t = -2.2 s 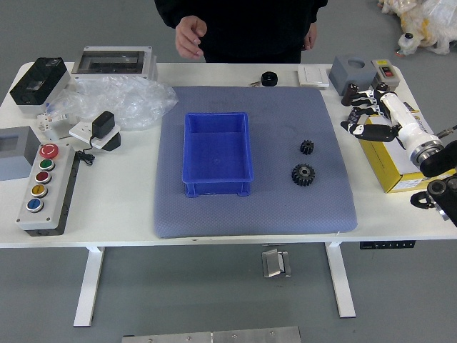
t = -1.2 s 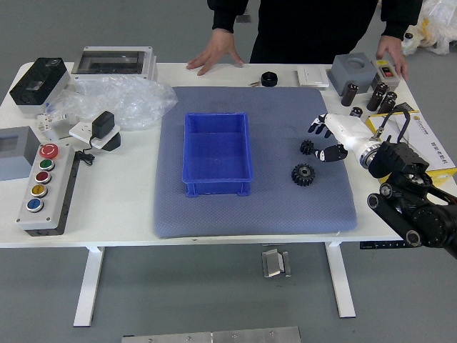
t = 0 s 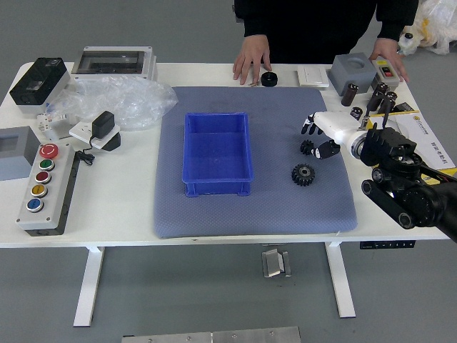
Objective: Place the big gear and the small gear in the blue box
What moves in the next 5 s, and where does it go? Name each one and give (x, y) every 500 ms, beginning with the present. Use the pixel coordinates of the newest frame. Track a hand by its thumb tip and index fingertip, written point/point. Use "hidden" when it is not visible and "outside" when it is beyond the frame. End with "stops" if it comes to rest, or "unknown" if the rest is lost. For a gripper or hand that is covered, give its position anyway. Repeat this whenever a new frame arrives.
white five-fingered robot hand: (312, 152)/(302, 133) (313, 154)/(302, 132) (314, 154)/(305, 132) (312, 157)/(304, 135) (309, 159)/(302, 139) (306, 160)/(301, 142) (303, 157)/(299, 143) (307, 156)/(302, 143) (310, 151)/(304, 137) stops
human hand on the left: (270, 70)/(254, 84) (272, 69)/(254, 85) (272, 69)/(254, 85) (272, 69)/(254, 85) (273, 69)/(254, 84) (276, 69)/(253, 84) (281, 69)/(256, 85) (278, 68)/(255, 84) (275, 67)/(254, 83) stops

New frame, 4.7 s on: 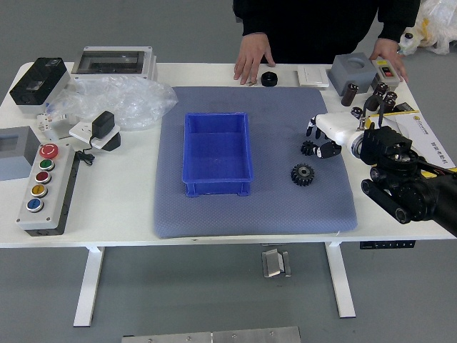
white five-fingered robot hand: (315, 150)/(308, 135) (313, 152)/(306, 139) (313, 152)/(306, 138) (312, 153)/(306, 136) (310, 153)/(305, 135) (310, 155)/(304, 137) stops
human hand on the left: (274, 66)/(253, 83) (274, 66)/(253, 83) (274, 66)/(253, 83) (274, 66)/(253, 83) (274, 66)/(253, 83) (274, 66)/(253, 83) (274, 66)/(253, 83) (274, 67)/(254, 83) (266, 70)/(254, 84) (254, 76)/(253, 84) (250, 76)/(250, 82)
human hand on the right: (371, 60)/(401, 79) (371, 60)/(401, 79) (371, 60)/(401, 79) (371, 60)/(401, 79) (371, 60)/(401, 79) (371, 60)/(401, 79) (371, 60)/(401, 79) (371, 60)/(401, 79) (369, 60)/(398, 75) (367, 58)/(394, 71) (366, 56)/(392, 70)

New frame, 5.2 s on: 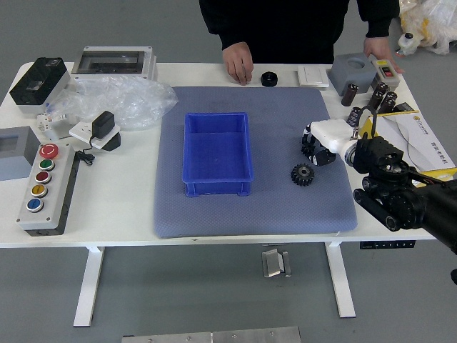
small black gear: (308, 149) (308, 149) (308, 146) (310, 141) (307, 130) (284, 116) (243, 119) (226, 144) (222, 174) (216, 178) (216, 178)
small metal key: (246, 81) hidden hidden (257, 56) (278, 36) (284, 37) (287, 37) (288, 36) (297, 33) (309, 25) (318, 21)
white five-fingered robot hand: (310, 157)/(303, 142) (309, 156)/(303, 142) (313, 152)/(306, 139) (314, 147)/(308, 133) (311, 136)/(305, 122) (289, 122)/(281, 108) (250, 126)/(240, 110) (230, 140)/(221, 120) (235, 147)/(230, 117) (268, 154)/(265, 123) (304, 170)/(302, 144)
human hand on the left: (251, 75)/(248, 81) (243, 72)/(242, 78) (243, 66)/(243, 72) (257, 52)/(257, 57) (278, 31)/(280, 39) (286, 33)/(287, 43) (288, 34)/(289, 41) (287, 34)/(288, 39) (296, 31)/(297, 36) (306, 25)/(307, 29) (312, 21)/(312, 25)
human hand on the right: (366, 56)/(392, 70) (366, 56)/(392, 70) (356, 53)/(380, 59) (336, 38)/(337, 38) (296, 27)/(293, 28) (291, 38)/(286, 38) (294, 36)/(289, 39) (292, 34)/(290, 39) (301, 31)/(300, 35) (313, 23)/(310, 28) (322, 18)/(317, 25)

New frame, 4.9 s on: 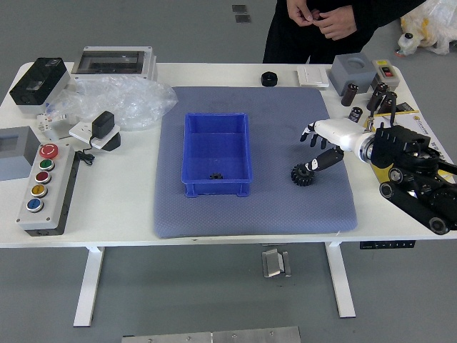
big black gear: (303, 175) (303, 175) (303, 175) (303, 175) (303, 175) (302, 173) (301, 169) (299, 146) (274, 122) (238, 121) (226, 139)
small metal key: (317, 19) (323, 29) (298, 27) (294, 26) (293, 23) (293, 24) (295, 24) (296, 23) (304, 25) (317, 25) (330, 21)
white five-fingered robot hand: (303, 167)/(301, 141) (306, 181)/(303, 156) (300, 183)/(298, 159) (296, 184)/(297, 162) (296, 187)/(296, 165) (298, 182)/(296, 162) (298, 178)/(296, 158) (296, 155)/(294, 135) (273, 132)/(269, 109) (237, 131)/(232, 108) (220, 140)/(218, 114)
human hand on the left: (311, 20)/(311, 24) (316, 26)/(316, 31) (296, 24)/(296, 30) (296, 23)/(295, 28) (298, 18)/(297, 29) (295, 21)/(294, 28) outside outside outside outside outside
human hand on the right: (320, 15)/(314, 23) (328, 29)/(327, 33) (305, 27)/(301, 31) (302, 22)/(298, 27) (301, 20)/(298, 26) (299, 22)/(297, 27) (299, 22)/(297, 26) (299, 22)/(298, 25) (308, 24)/(306, 27) (321, 24)/(319, 26) (334, 21)/(331, 24)

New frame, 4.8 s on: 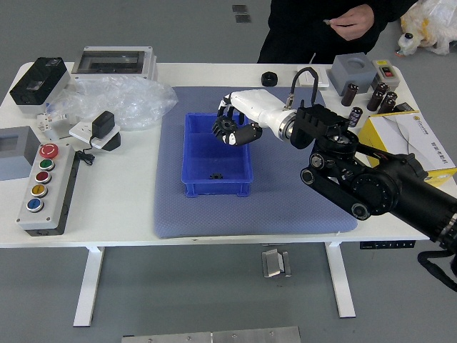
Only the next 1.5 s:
big black gear: (225, 129) (226, 155) (231, 157) (231, 158)
small metal key: (328, 21) (334, 20) (331, 29) (294, 38)
white five-fingered robot hand: (224, 138)/(219, 116) (216, 144)/(216, 111) (226, 133)/(232, 94) (264, 113)/(272, 82)
human hand on the left: outside (332, 17)/(331, 21) (331, 27)/(331, 31) (293, 36)/(294, 41)
human hand on the right: (332, 21)/(331, 24) (337, 21)/(333, 24) (334, 28)/(333, 32) (298, 36)/(297, 40)

